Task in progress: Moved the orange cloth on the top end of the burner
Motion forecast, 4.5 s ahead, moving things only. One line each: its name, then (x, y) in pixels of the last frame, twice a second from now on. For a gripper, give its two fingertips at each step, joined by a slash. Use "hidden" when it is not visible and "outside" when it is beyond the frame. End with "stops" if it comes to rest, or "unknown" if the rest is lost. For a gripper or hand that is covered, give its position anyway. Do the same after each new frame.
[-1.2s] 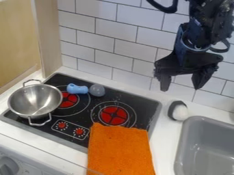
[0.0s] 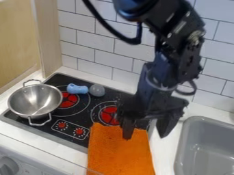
orange cloth: (120, 152) (120, 152) (120, 152) (120, 152) (124, 147) (128, 133) (129, 117) (129, 103) (131, 100) (131, 100)
black robot gripper: (127, 139)/(162, 137) (119, 146)/(154, 143) (112, 152)/(147, 149) (107, 158)/(140, 154) (111, 153)/(143, 149) (116, 137)/(146, 134) (117, 119)/(145, 117) (118, 104)/(144, 103) (121, 99)/(147, 98) (120, 100)/(146, 98)

